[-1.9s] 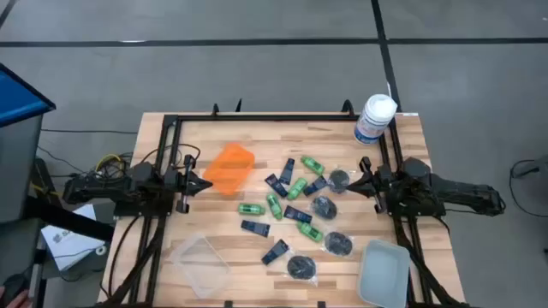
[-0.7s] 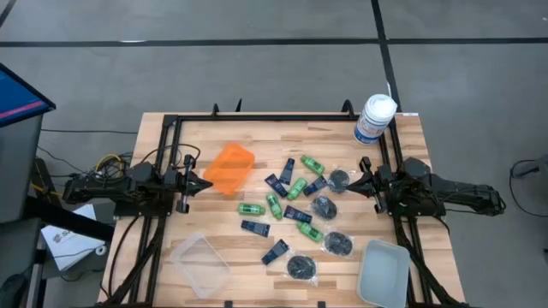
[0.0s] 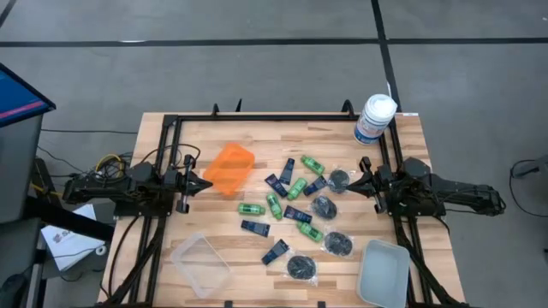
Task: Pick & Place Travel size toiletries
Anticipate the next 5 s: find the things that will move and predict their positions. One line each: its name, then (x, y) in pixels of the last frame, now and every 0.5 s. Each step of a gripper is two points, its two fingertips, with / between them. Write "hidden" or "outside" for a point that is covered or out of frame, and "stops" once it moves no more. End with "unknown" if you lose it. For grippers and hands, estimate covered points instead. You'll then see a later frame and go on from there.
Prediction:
robot's left gripper: (213, 184)/(213, 185) (212, 185)/(212, 185) (212, 184)/(212, 184) (206, 174)/(206, 174) (208, 162)/(208, 162) (253, 184)/(250, 187) (259, 195)/(259, 198) (263, 208)/(261, 217) stops

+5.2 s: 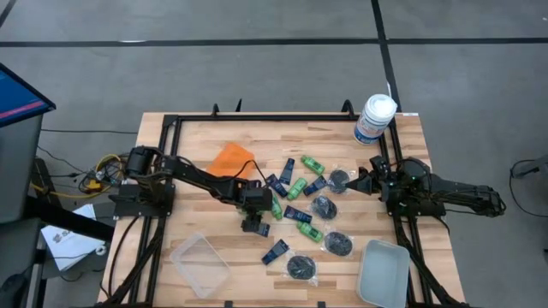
green travel bottle: (251, 209) (249, 212) (249, 212) (248, 197) (233, 165) (228, 163) (231, 166) (235, 165) stops
robot's left gripper: (262, 206)/(262, 218) (263, 209)/(263, 214) (263, 209)/(263, 213) (268, 191)/(269, 196) (244, 145)/(247, 148) (236, 150)/(240, 153) (237, 154)/(241, 158) (240, 149)/(249, 159) (259, 152)/(262, 169) (285, 177)/(280, 195) (286, 203)/(278, 219)

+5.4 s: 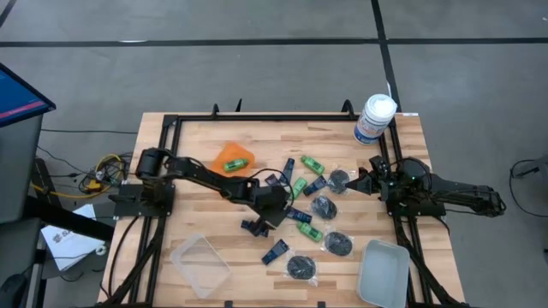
green travel bottle: hidden hidden hidden hidden hidden hidden (229, 169) (229, 173) (230, 174) (232, 177) (233, 179)
robot's left gripper: (286, 215)/(276, 229) (285, 211)/(277, 222) (283, 213)/(277, 220) (281, 215)/(278, 219) (288, 196)/(286, 201) (261, 140)/(264, 144) (240, 156)/(244, 159) (237, 160)/(241, 162) (238, 161)/(242, 163) (240, 165)/(243, 167) (240, 166)/(245, 169)

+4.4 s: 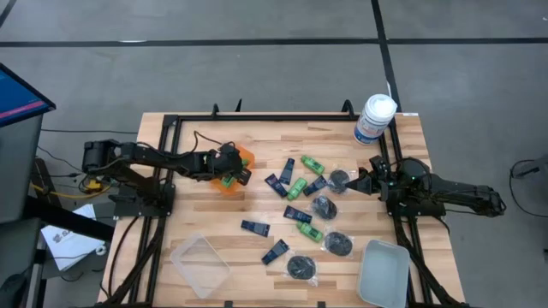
green travel bottle: (296, 189) (296, 189) (296, 189) (296, 189) (296, 189) (296, 189) (296, 189) (296, 189) (298, 186) (301, 183) (255, 163)
robot's left gripper: (239, 163)/(243, 165) (240, 166)/(244, 169) (241, 165)/(247, 168) (258, 138)/(266, 147) (289, 153)/(295, 165) (291, 186)/(297, 197) (288, 190)/(294, 200) (288, 192)/(293, 200) (289, 194)/(291, 197) (290, 187)/(292, 190) (245, 172)/(249, 175)

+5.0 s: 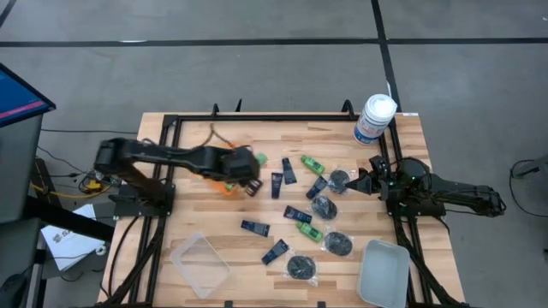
green travel bottle: (255, 163) (225, 173) stops
robot's left gripper: (245, 172)/(249, 175) (214, 188)/(218, 189) (214, 186)/(218, 188) (213, 182)/(219, 183) (215, 174)/(224, 176) (222, 158)/(229, 160) (213, 139)/(218, 143) stops
robot's right gripper: (345, 185)/(345, 185) (345, 185)/(345, 185) (345, 185)/(345, 185) (345, 185)/(345, 185) (345, 185)/(345, 185) (345, 181)/(345, 181) (346, 159)/(345, 156) (314, 152)/(319, 146) (302, 158)/(307, 149) stops

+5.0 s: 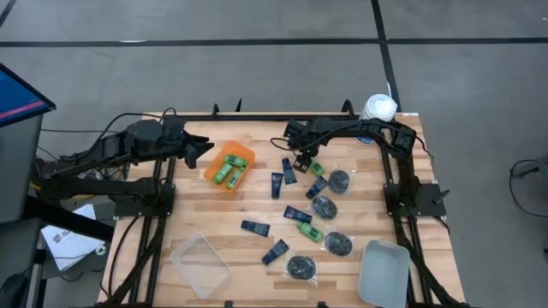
green travel bottle: (313, 166) (313, 163) (312, 160) (282, 133) (266, 137) (260, 143) (259, 147) (261, 146) (264, 142) (267, 138) (274, 139)
robot's left gripper: (209, 139)/(214, 143) (209, 139)/(214, 143) (209, 139)/(214, 143) (213, 136)/(218, 143) (233, 141)/(231, 148) (244, 148)/(236, 154) (260, 155)/(248, 162) (262, 161)/(250, 169) (261, 167)/(248, 173) (257, 159)/(244, 161) (246, 133)/(233, 133)
robot's right gripper: (304, 161)/(308, 153) (306, 162)/(309, 158) (300, 155)/(302, 152) (270, 122)/(272, 119) (256, 125)/(255, 121) (254, 131)/(252, 127) (253, 136)/(251, 132) (254, 139)/(252, 135) (256, 136)/(253, 132) (266, 129)/(263, 123) (277, 137)/(272, 130)

